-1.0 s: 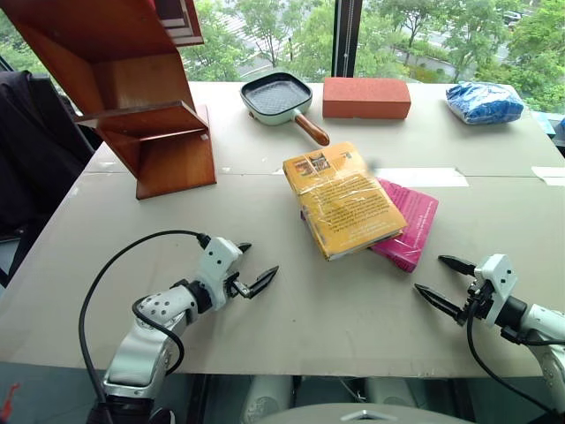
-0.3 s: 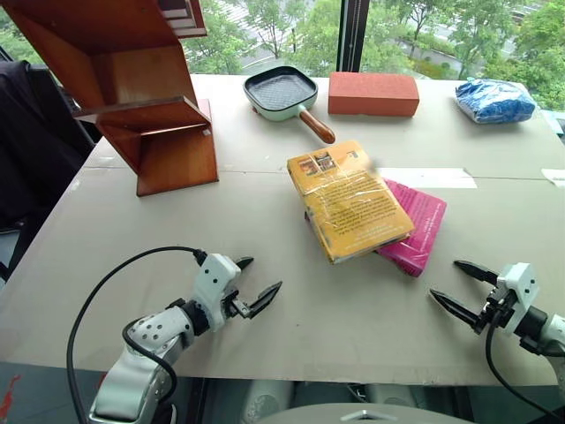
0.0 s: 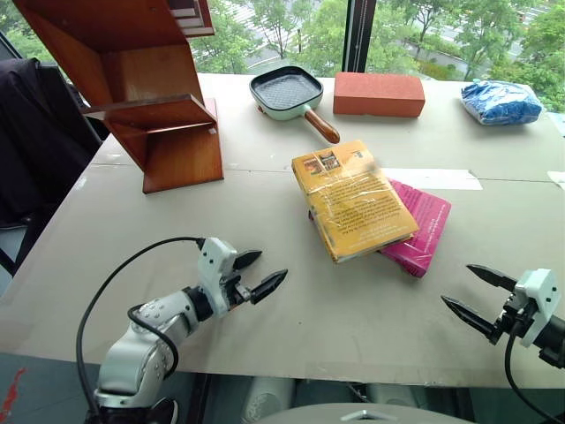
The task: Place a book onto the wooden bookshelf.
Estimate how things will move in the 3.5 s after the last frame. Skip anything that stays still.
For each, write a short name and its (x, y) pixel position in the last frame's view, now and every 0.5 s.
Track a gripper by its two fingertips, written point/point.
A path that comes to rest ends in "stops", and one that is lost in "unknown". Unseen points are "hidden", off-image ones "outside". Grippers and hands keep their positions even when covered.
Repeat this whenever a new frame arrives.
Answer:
yellow book: (353, 200) (357, 199) (355, 198) (337, 101) (262, 62) (150, 77) (135, 83) (135, 83)
left gripper: (262, 252)/(288, 269) (318, 235)/(336, 241) (340, 230)/(350, 226) (311, 167)/(319, 165) (216, 114)/(219, 111) (92, 87)/(90, 83) (79, 90)/(75, 84) (120, 89)/(162, 101)
right gripper: (466, 265)/(441, 296) (474, 239)/(445, 283) (486, 252)/(451, 291) (469, 225)/(439, 267) (445, 176)/(423, 219) (427, 121)/(413, 164) (422, 122)/(408, 165) (413, 128)/(401, 167)

